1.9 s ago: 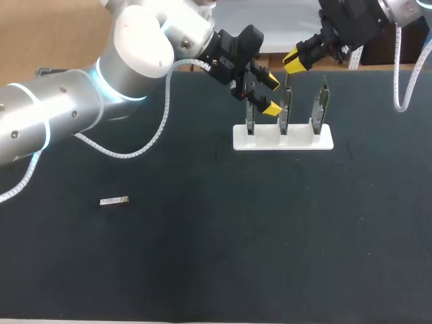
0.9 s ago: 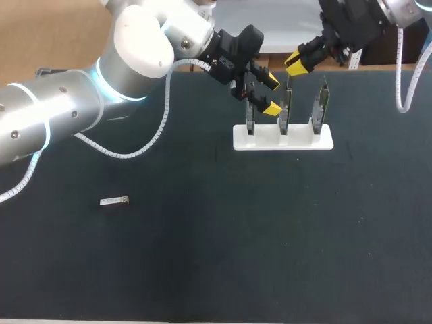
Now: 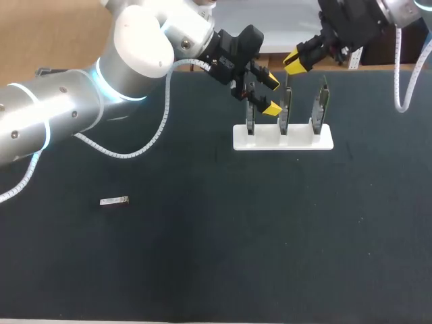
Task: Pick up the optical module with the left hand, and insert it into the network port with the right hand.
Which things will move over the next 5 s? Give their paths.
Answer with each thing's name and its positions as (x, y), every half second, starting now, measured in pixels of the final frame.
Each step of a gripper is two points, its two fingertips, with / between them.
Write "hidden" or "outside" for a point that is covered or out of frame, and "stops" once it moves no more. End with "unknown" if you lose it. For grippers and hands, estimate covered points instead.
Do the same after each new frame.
silver optical module: (288, 75) (288, 75) (288, 76) (288, 77) (288, 80) (288, 80) (288, 80) (288, 83) (288, 88) (287, 92) (287, 93)
robot's right gripper: (288, 71)/(287, 66) (288, 70)/(287, 66) (288, 70)/(288, 66) (288, 73)/(288, 69) (287, 75)/(286, 69) (296, 61)/(291, 43) (289, 58)/(289, 57) (288, 65)/(288, 65) (287, 73)/(287, 73) (286, 82)/(286, 82) (285, 76)/(285, 76)

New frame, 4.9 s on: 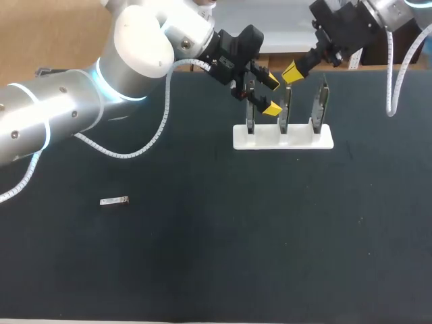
robot's left gripper: (277, 88)/(278, 111) (277, 88)/(278, 111) (277, 88)/(278, 111) (277, 88)/(278, 111) (277, 88)/(278, 111) (277, 88)/(278, 111) (277, 88)/(278, 111) (281, 71)/(281, 97) (241, 60)/(235, 92) (163, 100)/(160, 133) (130, 148)/(131, 183)
robot's right gripper: (286, 80)/(286, 80) (308, 59)/(308, 59) (346, 66)/(346, 66) (354, 77)/(354, 76) (342, 80)/(342, 80) (342, 77)/(342, 77) (343, 86)/(338, 71) (345, 91)/(337, 67) stops

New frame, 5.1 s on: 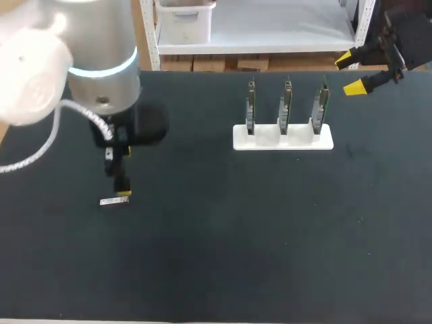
silver optical module: (114, 200) (114, 200) (114, 200) (114, 200) (114, 200) (114, 200) (121, 190) (133, 173) (152, 146) (203, 81) (250, 40)
robot's left gripper: (125, 156)/(125, 191) (107, 174)/(108, 208) (103, 185)/(102, 219) (108, 187)/(106, 220) (110, 188)/(108, 220) (108, 192)/(104, 225) (107, 204)/(106, 216) (113, 200)/(113, 205) (144, 147)/(144, 152) (197, 73)/(198, 77) (253, 46)/(253, 50)

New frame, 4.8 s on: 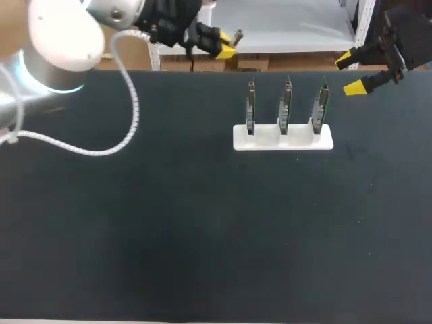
silver optical module: (233, 43) (275, 37) (301, 39) (317, 44) (328, 51) (331, 58) (332, 63) (332, 65) stops
robot's left gripper: (233, 48)/(233, 52) (279, 44)/(280, 48) (305, 45)/(305, 49) (319, 51)/(320, 55) (329, 59)/(331, 62) (332, 65)/(333, 68) (332, 72)/(333, 75) (331, 74)/(332, 78) stops

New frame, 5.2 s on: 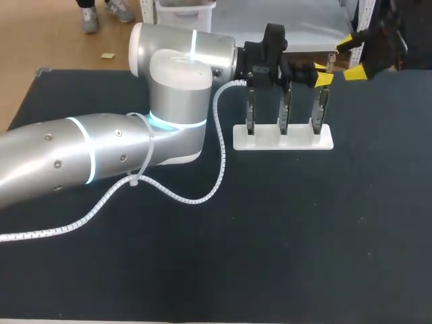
robot's left gripper: (329, 75)/(330, 78) (329, 75)/(330, 78) (329, 75)/(330, 79) (329, 75)/(330, 79) (329, 75)/(330, 79) (330, 76)/(331, 79) (328, 70)/(333, 85) (323, 67)/(330, 92) (318, 70)/(324, 95) (313, 76)/(320, 100) (312, 79)/(319, 104)
robot's right gripper: (345, 76)/(337, 52) (348, 69)/(339, 44) (342, 71)/(333, 47) (338, 73)/(329, 49) (333, 69)/(327, 53) (331, 61)/(329, 58) stops

